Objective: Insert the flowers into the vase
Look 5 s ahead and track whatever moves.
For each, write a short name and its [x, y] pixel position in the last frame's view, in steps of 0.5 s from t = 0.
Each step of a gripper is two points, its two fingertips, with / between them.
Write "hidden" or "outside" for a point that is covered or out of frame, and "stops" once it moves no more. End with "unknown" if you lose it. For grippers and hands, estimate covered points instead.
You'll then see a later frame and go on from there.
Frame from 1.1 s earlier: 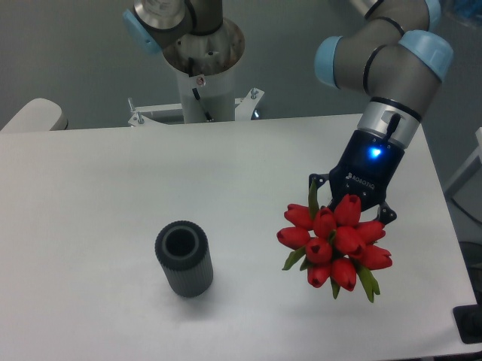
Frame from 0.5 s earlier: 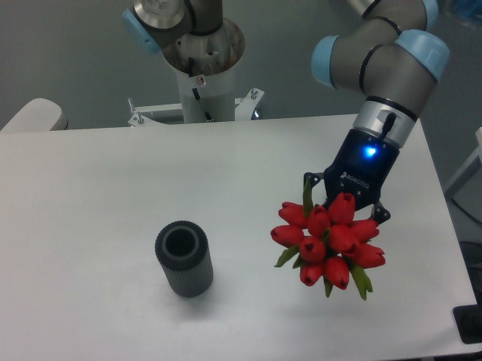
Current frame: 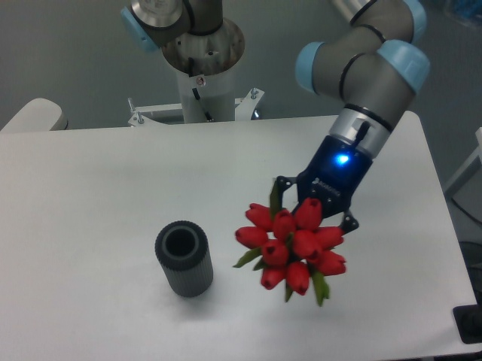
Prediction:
red tulip bouquet: [291, 246] [248, 240] [205, 234] [179, 205] [163, 178] [156, 168] [154, 167] [155, 176] [162, 193] [172, 209] [178, 219]
gripper: [293, 258]/[280, 250] [250, 257]/[236, 247] [209, 259]/[196, 248] [185, 236]/[173, 223] [158, 213]/[148, 198] [153, 207]/[144, 193] [149, 203]/[141, 190] [152, 210]/[144, 198] [160, 222]/[152, 211] [172, 238]/[164, 227] [185, 249]/[169, 225]

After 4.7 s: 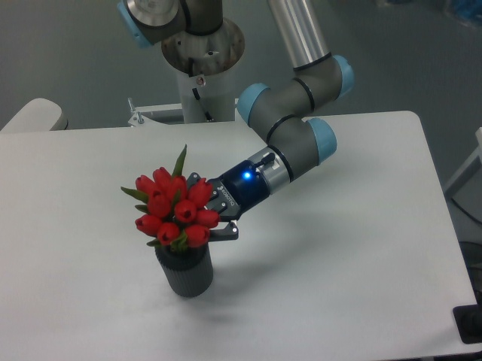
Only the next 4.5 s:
red tulip bouquet: [176, 215] [180, 222] [180, 230] [170, 233] [157, 232] stops
gripper: [173, 241]/[166, 229] [192, 253]/[169, 220] [200, 257]/[172, 217] [209, 253]/[180, 215] [216, 253]/[187, 217] [248, 233]/[214, 201] [302, 214]/[262, 190] [387, 203]/[342, 187] [454, 207]/[405, 190] outside/[436, 197]

